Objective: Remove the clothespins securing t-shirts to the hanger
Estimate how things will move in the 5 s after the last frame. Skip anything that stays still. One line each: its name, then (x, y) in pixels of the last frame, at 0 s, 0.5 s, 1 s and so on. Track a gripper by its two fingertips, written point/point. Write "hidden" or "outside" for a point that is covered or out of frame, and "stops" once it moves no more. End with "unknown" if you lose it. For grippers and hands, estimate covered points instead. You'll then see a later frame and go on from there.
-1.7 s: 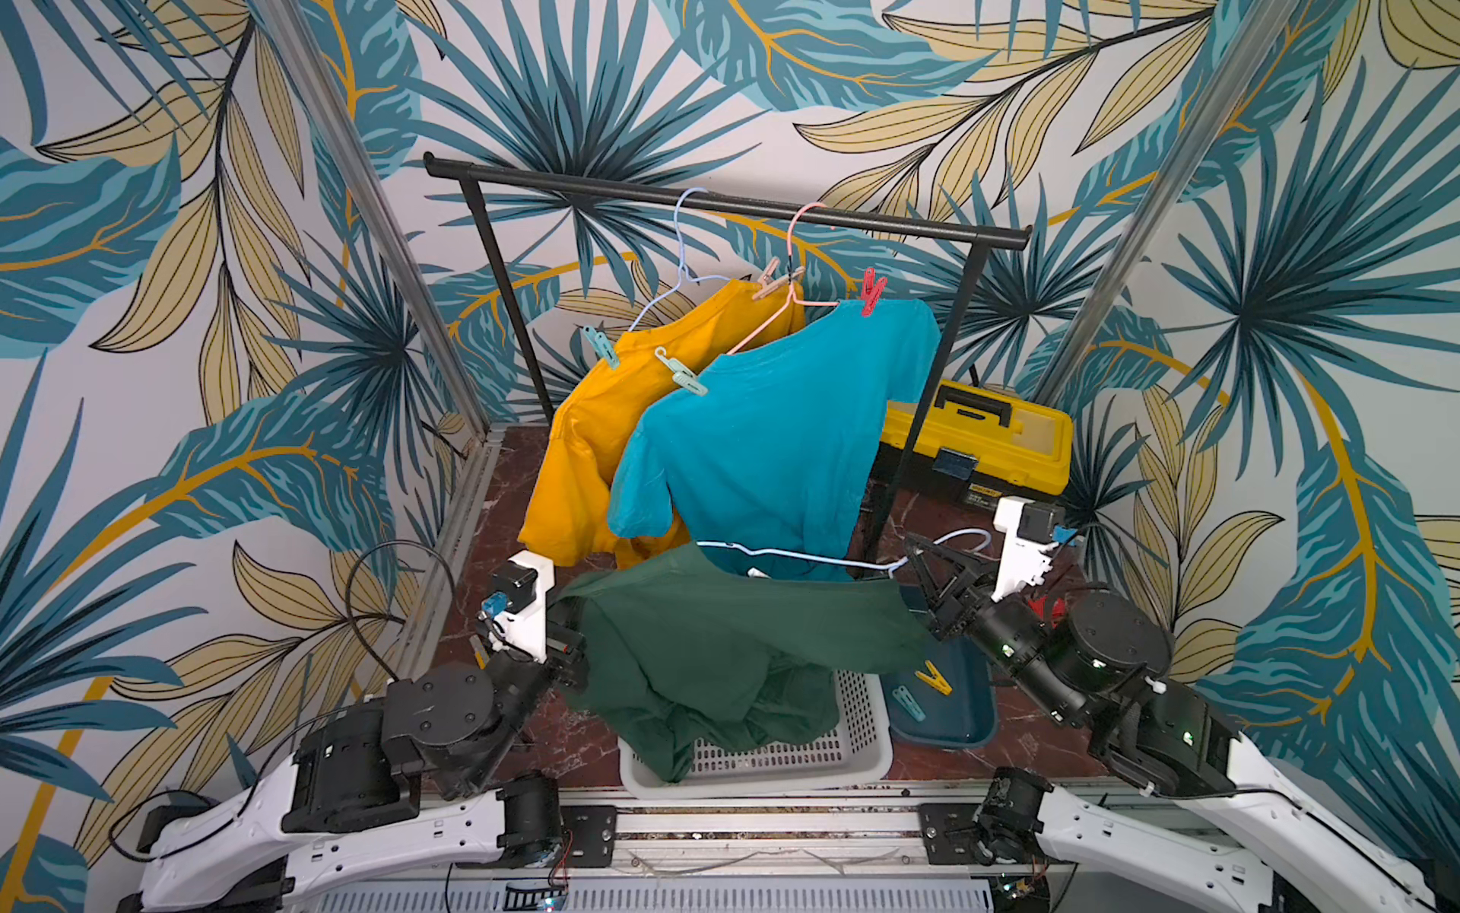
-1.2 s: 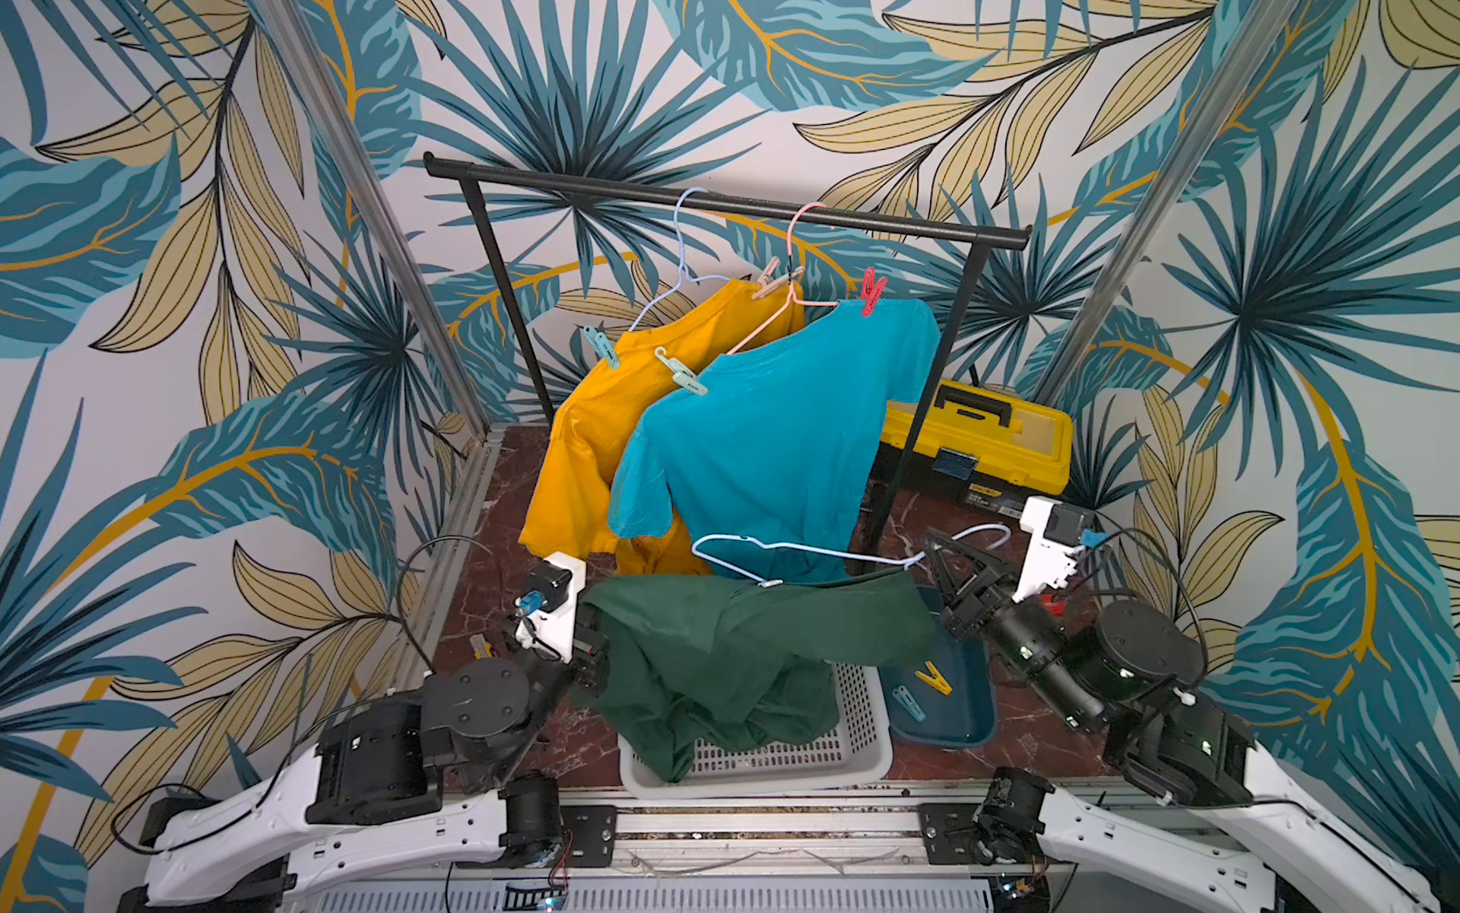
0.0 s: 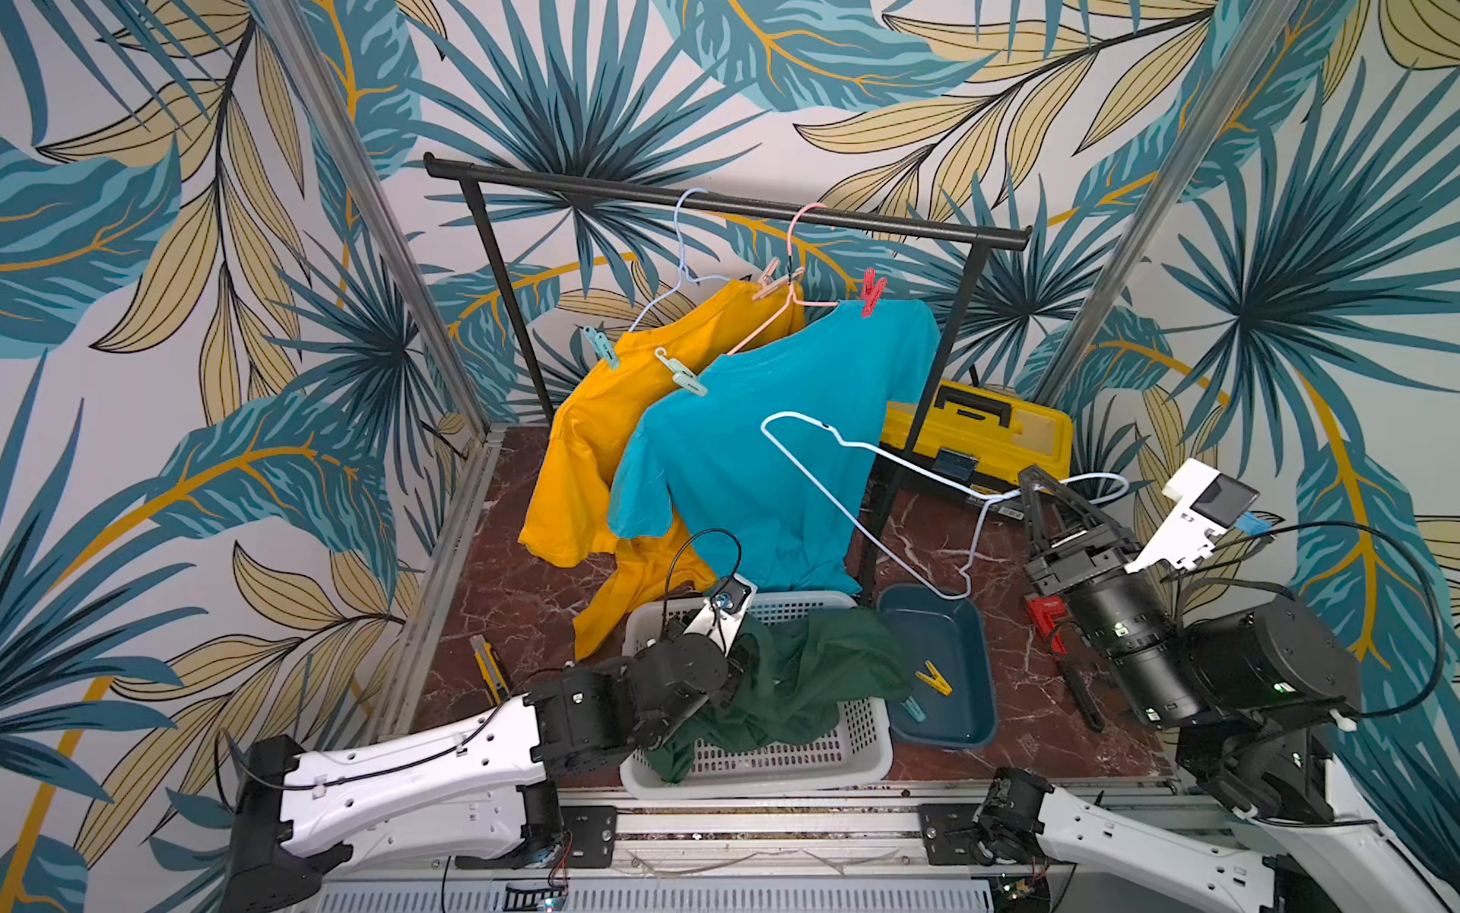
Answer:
dark green t-shirt: (771, 685) (768, 686) (765, 688) (764, 689) (763, 689) (753, 687) (731, 689) stops
pale blue wire hanger: (931, 495) (972, 521) (990, 535) (995, 541) (994, 544) (980, 545) (967, 544) (950, 559) (924, 591) (899, 609) (899, 609)
left gripper: (744, 662)/(753, 680) (817, 652)/(811, 680) (864, 646)/(848, 680) (887, 645)/(869, 677) (857, 651)/(850, 665) (768, 662)/(761, 677) (731, 669)/(719, 697) (740, 639)/(741, 672) (703, 582)/(737, 605) (739, 571)/(764, 605) (755, 593)/(762, 603)
right gripper: (1024, 472)/(1036, 470) (1053, 496)/(1065, 494) (1068, 510)/(1080, 507) (1075, 516)/(1087, 514) (1076, 518)/(1087, 516) (1060, 516)/(1072, 514) (1045, 511)/(1057, 509) (1022, 518)/(1033, 515) (981, 536)/(990, 533) (947, 550)/(956, 546) (947, 552)/(958, 546)

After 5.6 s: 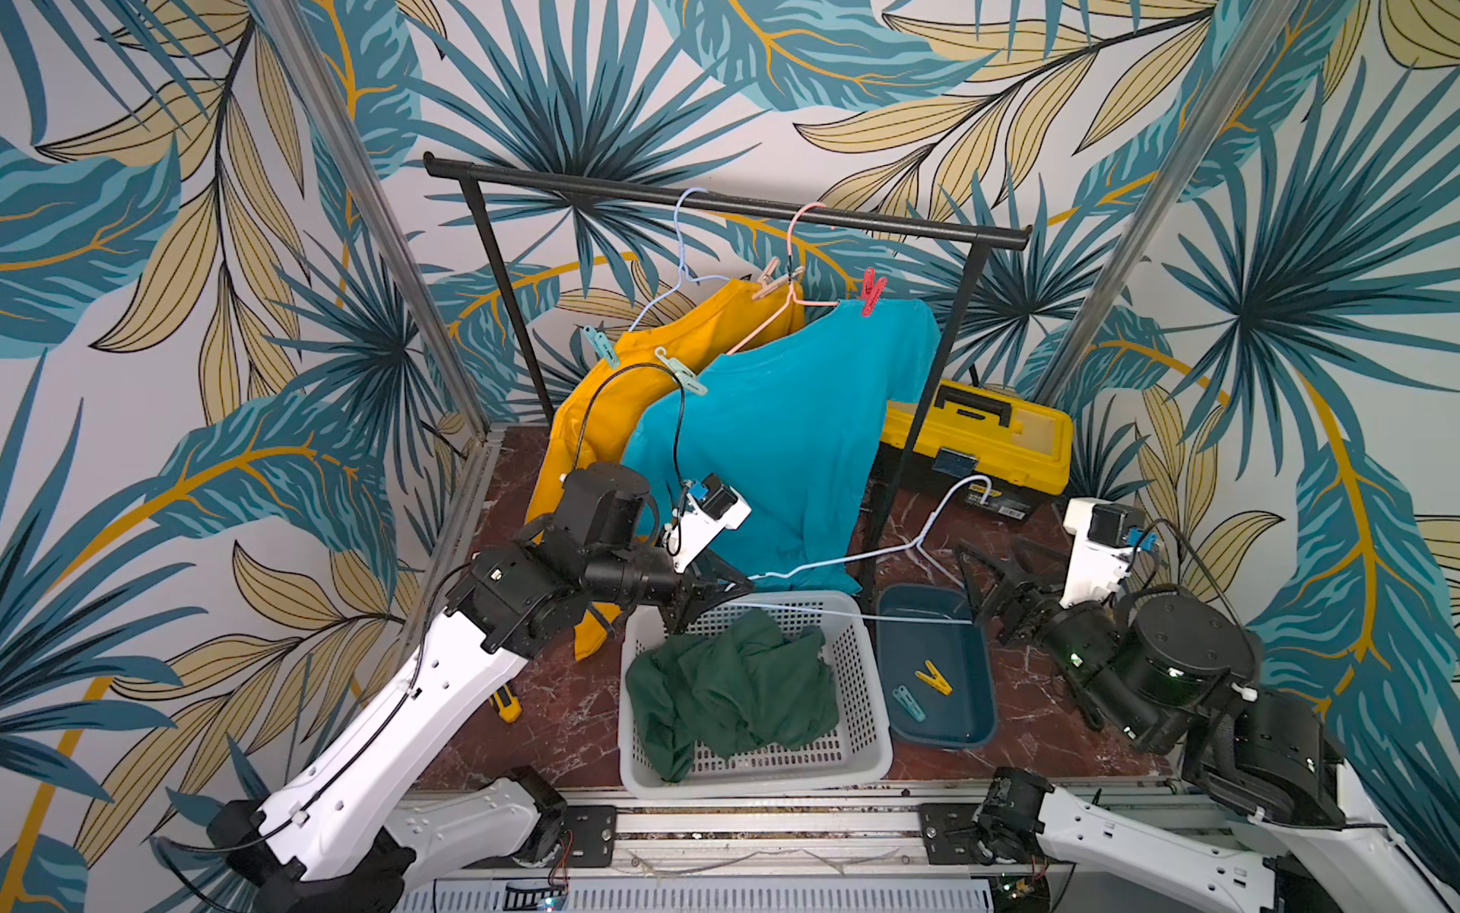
pale blue wire hanger: (867, 575) (826, 468) (798, 406) (780, 393) (811, 383) (842, 350) (869, 340) (894, 341) (918, 345) (922, 351) (907, 356)
left gripper: (746, 580)/(753, 589) (705, 532)/(709, 541) (668, 500)/(673, 509) (655, 491)/(659, 500) (691, 468)/(695, 477) (727, 433)/(732, 442) (752, 420)/(756, 429) (762, 418)/(773, 432) (728, 430)/(773, 467) (686, 406)/(752, 458) (691, 335)/(756, 376)
right gripper: (956, 546)/(1017, 543) (1043, 543)/(1109, 566) (1029, 543)/(1104, 568) (1036, 546)/(1109, 571) (1026, 542)/(1102, 569) (1020, 541)/(1098, 568) (1017, 544)/(1094, 569) (1015, 548)/(1091, 571) (1017, 548)/(1092, 572) (1008, 550)/(1083, 572) (966, 552)/(1037, 571)

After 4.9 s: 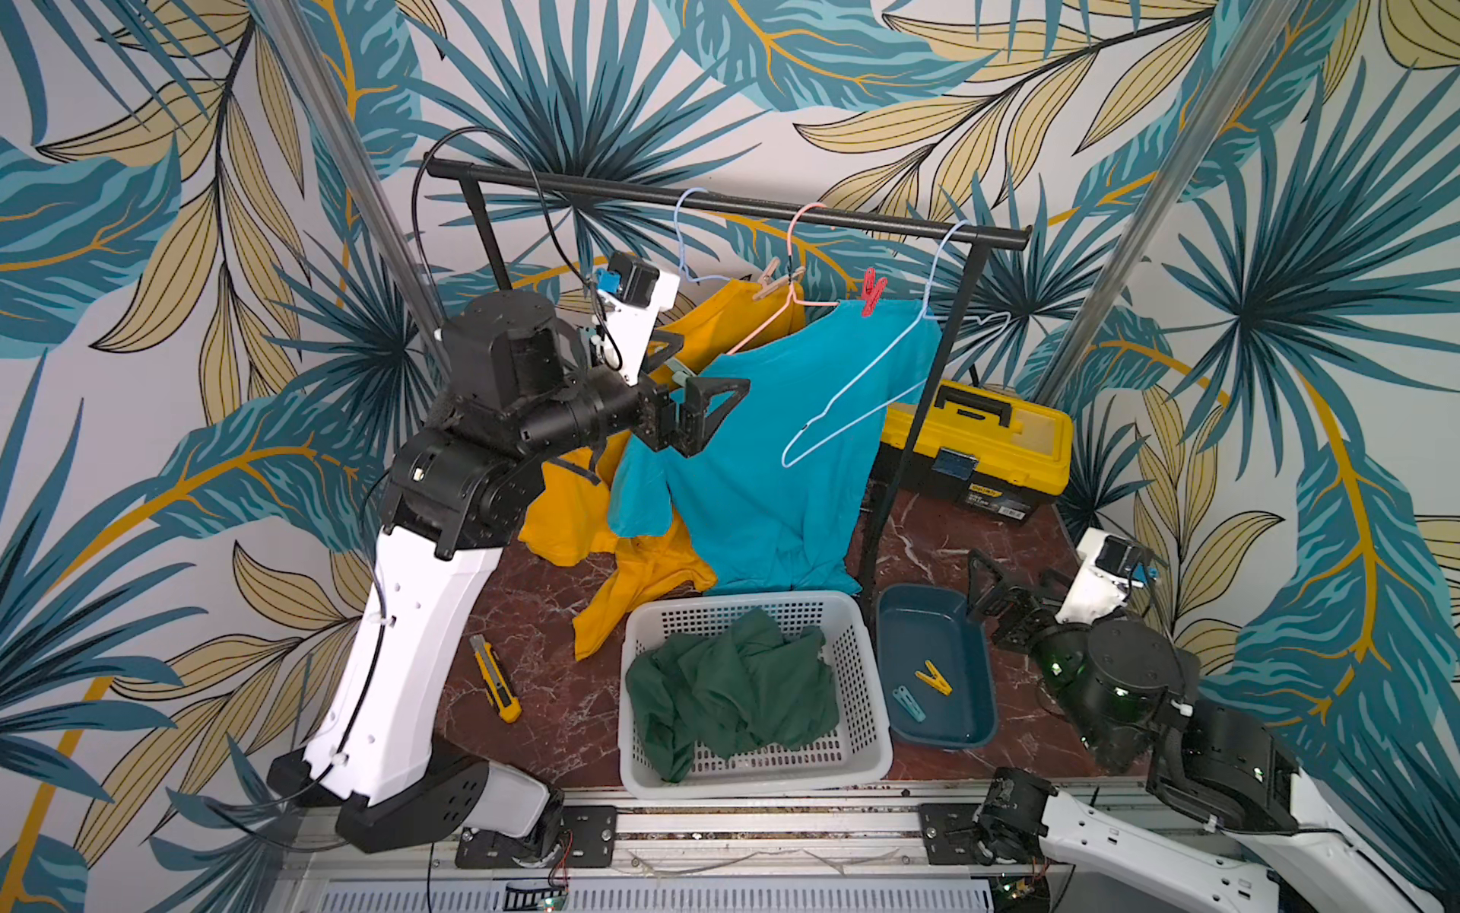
turquoise t-shirt: (769, 445) (769, 445) (772, 447) (771, 445) (772, 429) (758, 421) (737, 443) (726, 450) (704, 448) (672, 475) (678, 543)
pink wire hanger: (789, 315) (789, 315) (792, 317) (791, 312) (787, 285) (771, 271) (758, 304) (728, 317) (682, 320) (651, 361) (695, 439)
mint green clothespin: (680, 372) (680, 372) (686, 378) (694, 384) (695, 373) (676, 373) (662, 402) (629, 429) hidden hidden hidden
red clothespin: (871, 292) (871, 292) (874, 292) (861, 283) (854, 245) (842, 220) (826, 255) (801, 259) (766, 244) (742, 277) (776, 385)
left gripper: (682, 340)/(751, 383) (726, 315)/(777, 345) (759, 330)/(779, 345) (772, 336)/(779, 345) (772, 313)/(777, 322) (757, 303)/(762, 312) (743, 333)/(747, 342) (712, 349)/(716, 358) (666, 360)/(671, 369) (635, 399)/(640, 409) (670, 469)/(674, 478)
right gripper: (972, 550)/(1043, 571) (945, 561)/(1016, 573) (952, 570)/(1020, 581) (957, 574)/(1023, 584) (956, 575)/(1022, 584) (957, 575)/(1023, 586) (959, 574)/(1027, 587) (949, 573)/(1018, 584) (938, 572)/(1007, 581) (919, 568)/(988, 575) (836, 531)/(903, 523)

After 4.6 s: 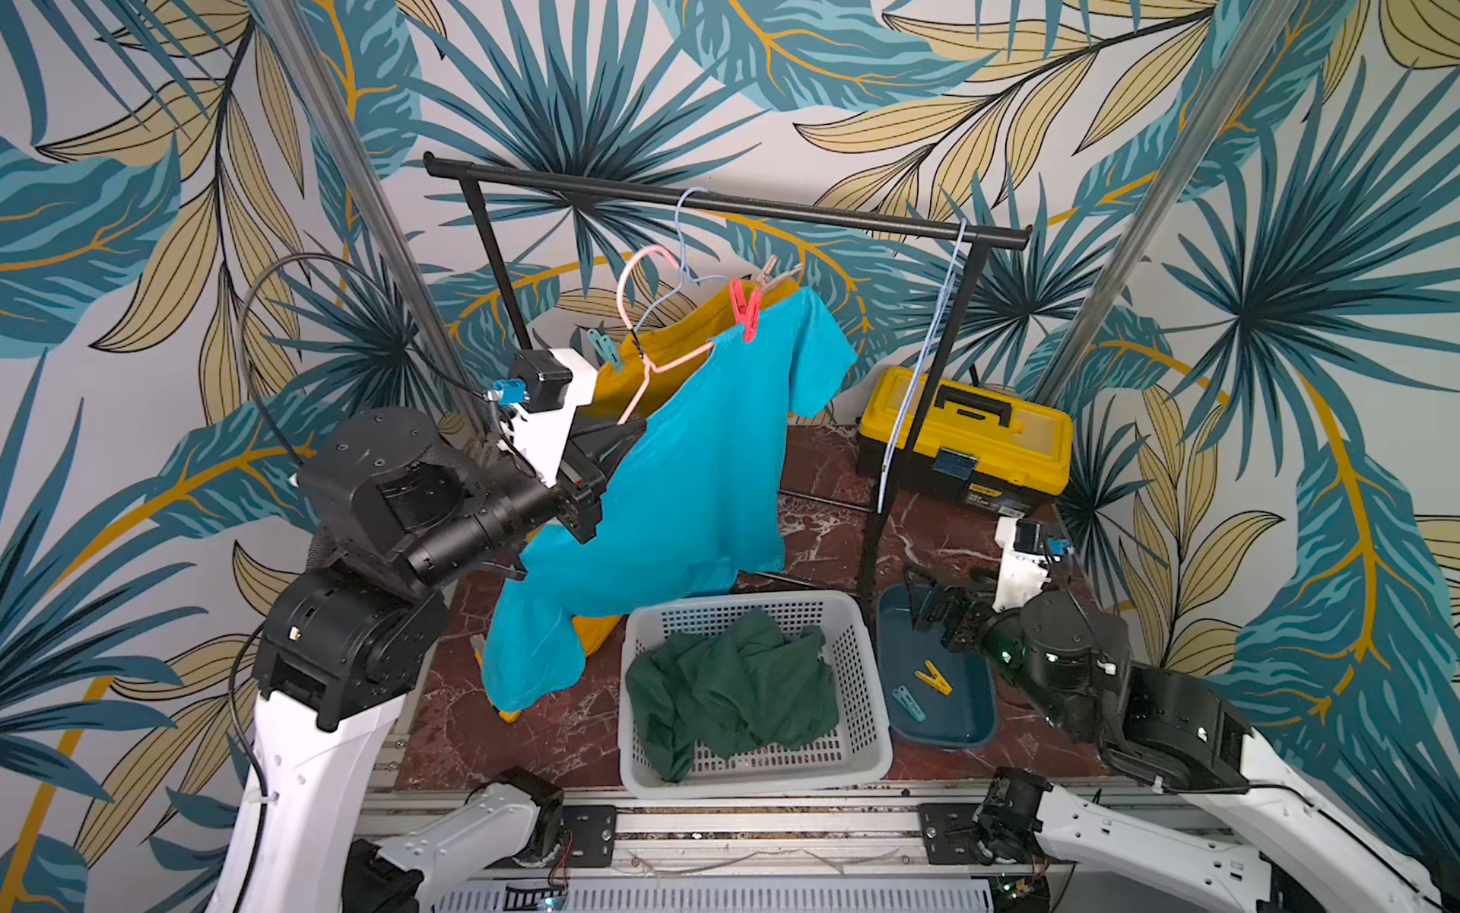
turquoise t-shirt: (666, 498) (680, 555) (692, 592) (696, 594) (697, 592) (710, 601) (735, 615) (740, 611) stops
pink wire hanger: (657, 388) (704, 452) (739, 495) (750, 502) (754, 504) (762, 519) (778, 543) (791, 540) (801, 538) stops
mint green clothespin: hidden hidden (614, 571) (622, 572) (626, 573) (635, 573) (653, 571) (667, 563) (678, 556) stops
red clothespin: (746, 310) (783, 403) (805, 459) hidden hidden hidden hidden hidden hidden hidden hidden
left gripper: (641, 422)/(646, 431) (677, 481)/(681, 490) (707, 519)/(712, 529) (723, 526)/(727, 535) (726, 528)/(731, 537) (716, 514)/(737, 537) (692, 486)/(741, 535) (684, 499)/(717, 538) (677, 512)/(697, 543) (674, 525)/(691, 554) (672, 532)/(690, 560)
right gripper: (906, 566)/(974, 571) (819, 522)/(886, 511) (753, 488)/(813, 470) (733, 472)/(778, 460) (737, 462)/(763, 455) (753, 472)/(762, 469) (780, 499)/(789, 495) (800, 496)/(809, 491) (818, 493)/(827, 488) stops

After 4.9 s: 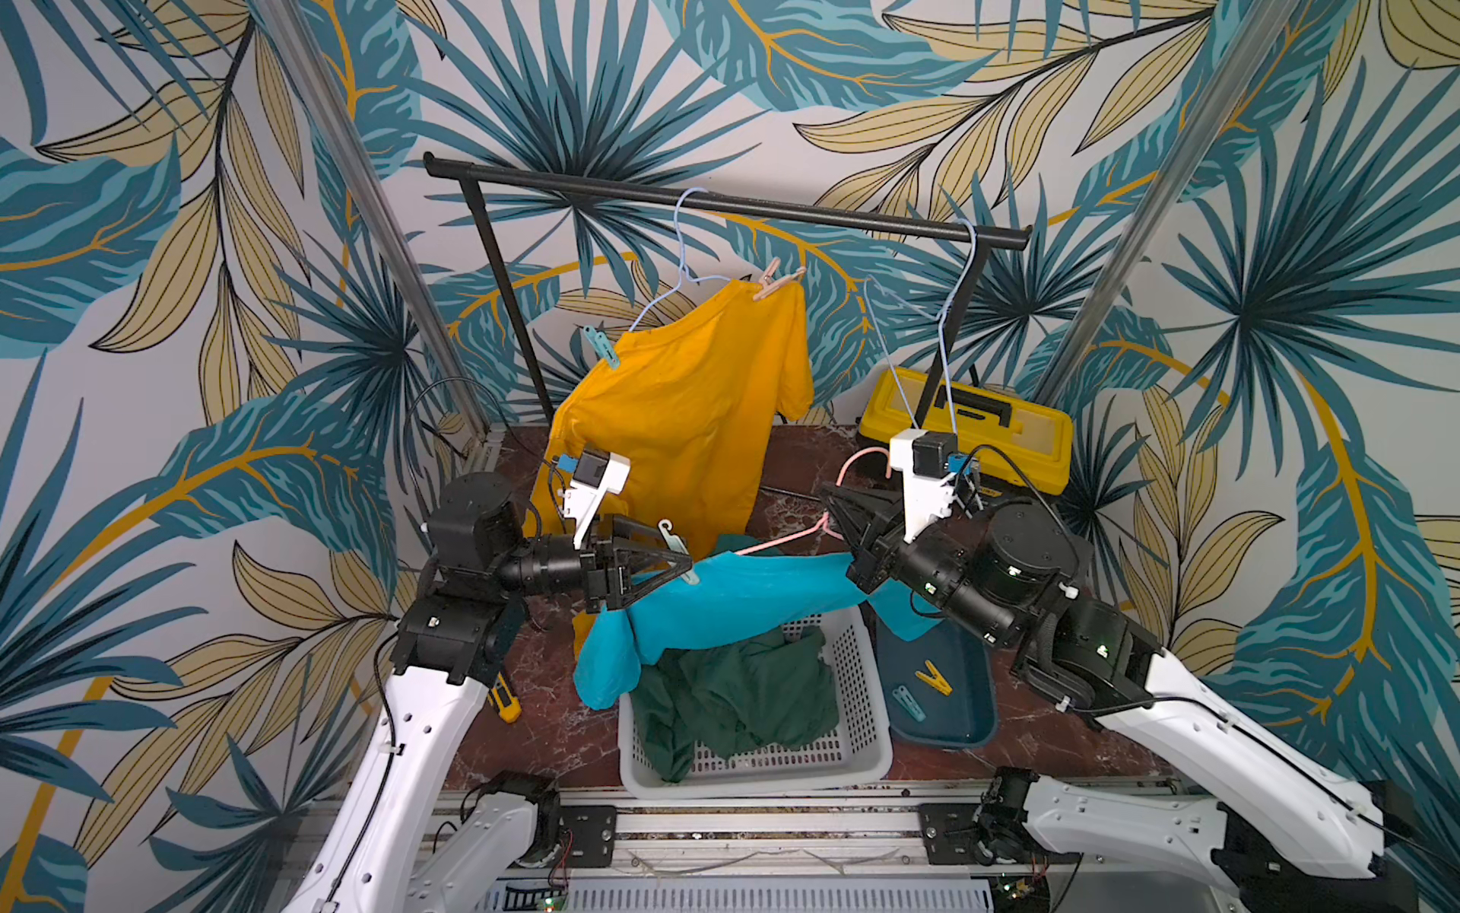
turquoise t-shirt: (746, 603) (748, 604) (741, 600) (730, 585) (716, 578) (711, 577) (719, 573) (725, 575) stops
pink wire hanger: (803, 536) (798, 535) (782, 526) (758, 507) (747, 496) (753, 491) (764, 486) (769, 491) (770, 492) (770, 497) (774, 504)
mint green clothespin: (678, 552) (676, 555) (662, 540) (694, 576) (789, 632) hidden hidden (942, 687) stops
left gripper: (671, 532)/(691, 561) (677, 535)/(687, 554) (664, 519)/(671, 534) (695, 554)/(703, 571) (794, 615)/(800, 632) (883, 656)/(882, 675) (940, 680)/(933, 701) (958, 671)/(954, 708) (844, 621)/(875, 642) (699, 551)/(762, 566) (659, 483)/(722, 518)
right gripper: (821, 491)/(830, 486) (815, 491)/(824, 486) (790, 480)/(799, 475) (758, 459)/(767, 455) (748, 447)/(758, 443) (760, 440)/(769, 435) (773, 434)/(782, 429) (778, 441)/(787, 436) stops

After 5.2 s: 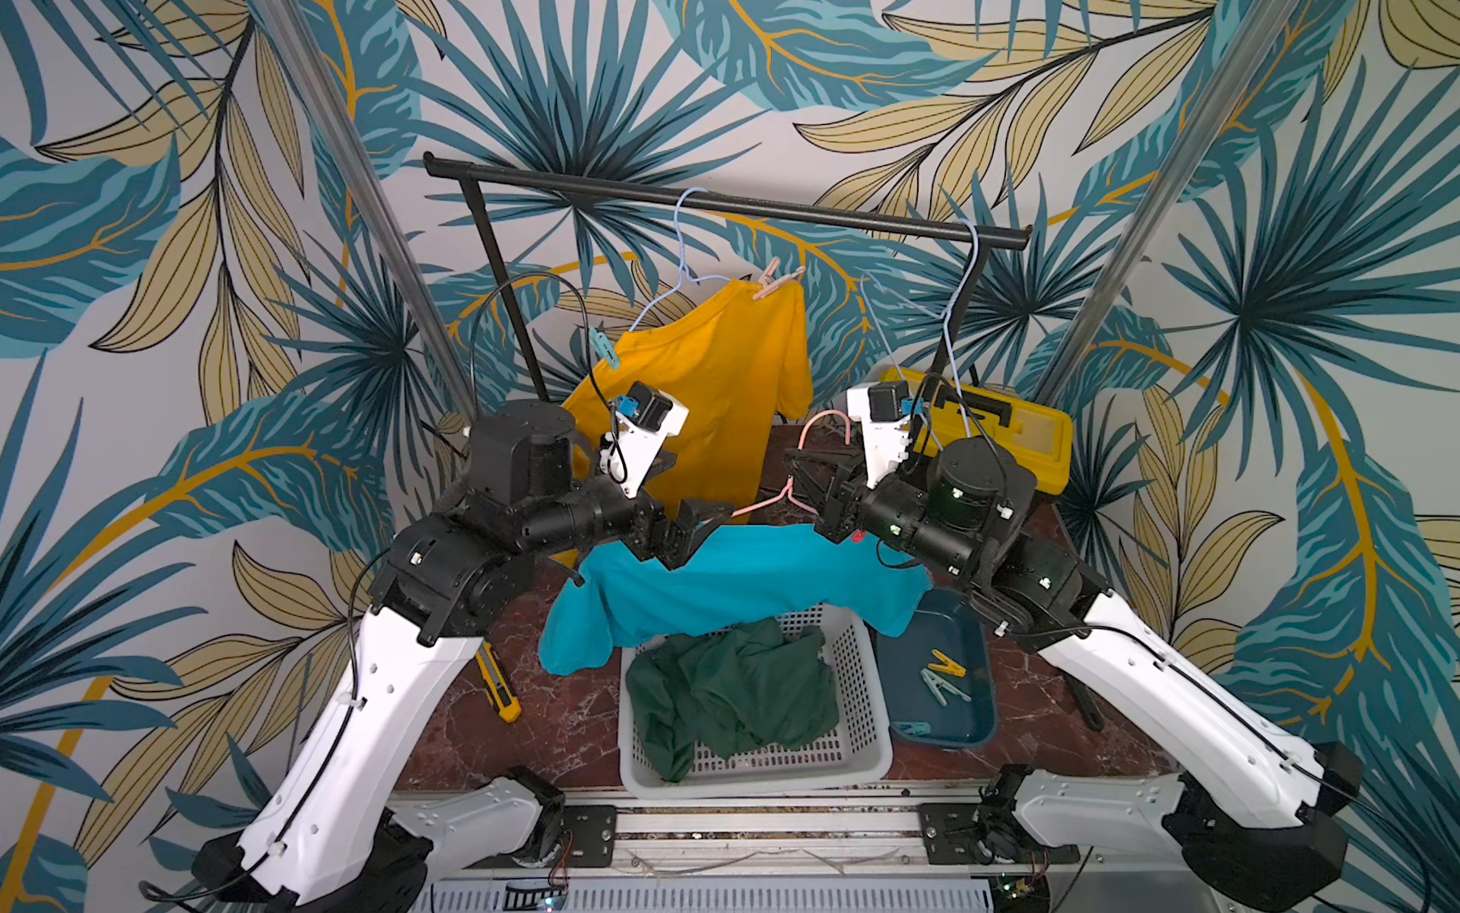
turquoise t-shirt: (730, 584) (732, 591) (729, 593) (720, 589) (717, 588) (719, 591) (684, 582) (696, 603) (706, 616) stops
pink wire hanger: (778, 507) (780, 511) (774, 513) (763, 510) (761, 510) (757, 514) (730, 507) (751, 541) (772, 556) (782, 560) (785, 560)
red clothespin: (862, 525) (865, 529) (858, 530) (848, 526) (841, 521) (828, 511) (794, 484) (814, 509) (823, 522) stops
left gripper: (678, 459)/(732, 509) (694, 450)/(737, 493) (716, 475)/(749, 516) (724, 496)/(757, 535) (727, 503)/(750, 530) (730, 511)/(737, 520) (705, 507)/(709, 516) (735, 548)/(739, 559) (758, 555)/(763, 566) (768, 556)/(772, 567) (771, 558)/(776, 569)
right gripper: (785, 454)/(794, 450) (786, 461)/(795, 456) (777, 462)/(787, 458) (766, 459)/(775, 455) (762, 457)/(778, 450) (755, 459)/(789, 445) (801, 493)/(853, 472) (874, 493)/(917, 498) (891, 544)/(939, 506) (869, 547)/(916, 508) (870, 544)/(912, 504)

